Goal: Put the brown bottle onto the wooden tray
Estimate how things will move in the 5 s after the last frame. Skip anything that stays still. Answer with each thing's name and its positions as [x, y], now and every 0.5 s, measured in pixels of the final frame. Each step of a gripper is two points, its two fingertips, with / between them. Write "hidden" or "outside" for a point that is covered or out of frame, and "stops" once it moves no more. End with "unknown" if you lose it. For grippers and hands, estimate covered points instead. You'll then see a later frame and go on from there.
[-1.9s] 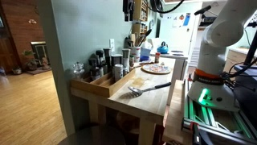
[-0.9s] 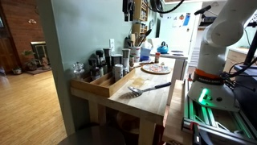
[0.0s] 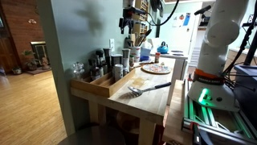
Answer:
brown bottle with white cap: hidden hidden hidden hidden hidden hidden hidden hidden [125, 48] [123, 38] [119, 32]
gripper: [130, 34]/[123, 34] [134, 41]/[128, 41] [134, 41]/[127, 42] [132, 46]/[125, 46] [130, 49]/[123, 50] [129, 51]/[122, 52] [127, 53]/[124, 54] [127, 52]/[124, 53] [127, 42]/[125, 43] [127, 30]/[125, 30] [121, 22]/[120, 22]

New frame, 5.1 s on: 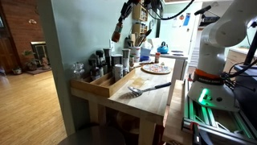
brown bottle with white cap: [118, 31] [116, 34] [109, 34] [101, 40] [94, 51] [89, 58] [87, 65] [87, 69] [88, 72] stops
gripper: [121, 22]/[119, 22] [119, 26]/[118, 25] [113, 23]/[113, 22] [102, 24]/[104, 24] [93, 38]/[94, 39] [88, 46]/[88, 47] [85, 52]/[85, 54] [86, 57]/[85, 59] [86, 60]/[86, 62] [86, 62]/[85, 64] [83, 54]/[81, 58]

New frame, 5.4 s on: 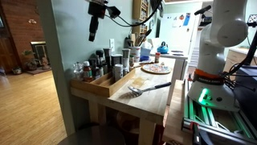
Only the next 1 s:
gripper: [92, 40]/[91, 42] [120, 28]/[119, 28] [139, 25]/[137, 25]

